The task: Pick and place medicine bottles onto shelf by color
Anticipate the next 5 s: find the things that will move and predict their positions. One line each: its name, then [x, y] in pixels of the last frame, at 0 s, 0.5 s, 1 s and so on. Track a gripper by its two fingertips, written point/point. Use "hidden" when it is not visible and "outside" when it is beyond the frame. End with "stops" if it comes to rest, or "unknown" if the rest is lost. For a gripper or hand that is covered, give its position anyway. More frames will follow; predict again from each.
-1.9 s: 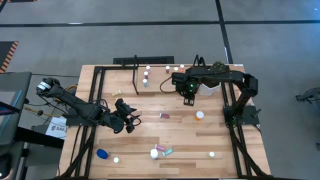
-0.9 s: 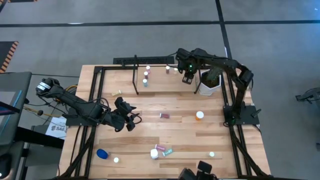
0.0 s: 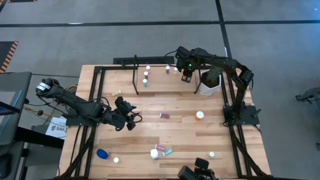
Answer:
robot's right gripper: [186, 75]/[188, 71] [186, 73]/[188, 69] [188, 74]/[189, 70] [189, 74]/[190, 70] [189, 75]/[190, 71] [189, 74]/[190, 70] [189, 74]/[190, 70] [189, 75]/[189, 71] [189, 75]/[190, 69] [190, 73]/[191, 67] [193, 83]/[195, 77]

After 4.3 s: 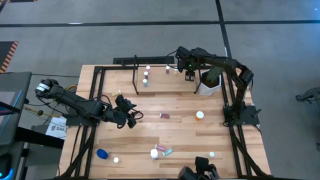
robot's left gripper: [137, 106]/[140, 111] [137, 107]/[140, 111] [137, 109]/[140, 113] [137, 110]/[140, 114] [139, 112]/[141, 117] [139, 113]/[141, 118] [139, 114]/[141, 120] stops
robot's right gripper: [189, 74]/[190, 67] [192, 77]/[194, 71] [192, 93]/[193, 86] [203, 121]/[207, 115] [206, 150]/[212, 145] [209, 156]/[215, 151] [208, 158]/[212, 153] [205, 155]/[208, 151] [193, 142]/[195, 139] [183, 115]/[186, 111] [186, 94]/[188, 90]

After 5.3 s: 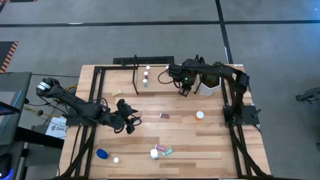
robot's left gripper: [138, 111]/[140, 117] [138, 108]/[141, 112] [138, 106]/[141, 111] [138, 106]/[141, 111] [138, 106]/[141, 110] [138, 106]/[141, 110] [138, 107]/[140, 111] [138, 107]/[140, 111] stops
robot's right gripper: [189, 89]/[191, 85] [189, 86]/[190, 82] [189, 84]/[190, 79] [189, 83]/[191, 77] [190, 79]/[192, 72] [184, 85]/[186, 77] [188, 102]/[190, 95] [198, 116]/[202, 109] [195, 119]/[198, 112] [201, 121]/[204, 114] [196, 118]/[201, 112]

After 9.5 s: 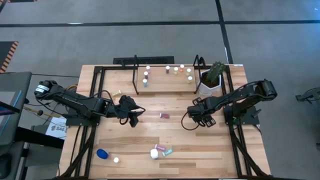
large orange bottle with white cap: hidden hidden hidden [166, 100] [162, 94] [157, 94] [155, 94] [156, 94] [158, 89] [159, 86] [158, 86]
robot's left gripper: [140, 108]/[143, 112] [140, 107]/[143, 112] [140, 104]/[143, 109] [148, 98]/[150, 104] [150, 91]/[154, 101] [155, 88]/[158, 99] [155, 87]/[159, 97] [156, 90]/[158, 97] [156, 83]/[159, 90] [159, 81]/[163, 85] [156, 82]/[161, 85]
robot's right gripper: [203, 117]/[199, 110] [199, 117]/[198, 112] [185, 115]/[184, 109] [163, 100]/[164, 94] [160, 99]/[161, 92] [156, 98]/[157, 91] [155, 99]/[156, 92] [156, 98]/[157, 90] [169, 98]/[171, 89] [175, 91]/[177, 83] [173, 92]/[175, 84]

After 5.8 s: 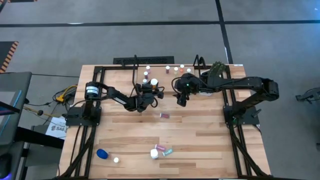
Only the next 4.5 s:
robot's left gripper: [152, 81]/[157, 82] [151, 80]/[158, 83] [154, 77]/[162, 81] [157, 88]/[162, 95] [135, 110]/[140, 117] [124, 122]/[129, 129] [123, 124]/[127, 131] [123, 124]/[128, 131] [123, 123]/[128, 130] [123, 122]/[128, 128]
robot's right gripper: [172, 96]/[175, 88] [174, 97]/[176, 89] [180, 100]/[183, 92] [179, 110]/[180, 101] [167, 112]/[170, 104] [162, 115]/[164, 107] [160, 117]/[162, 109] stops

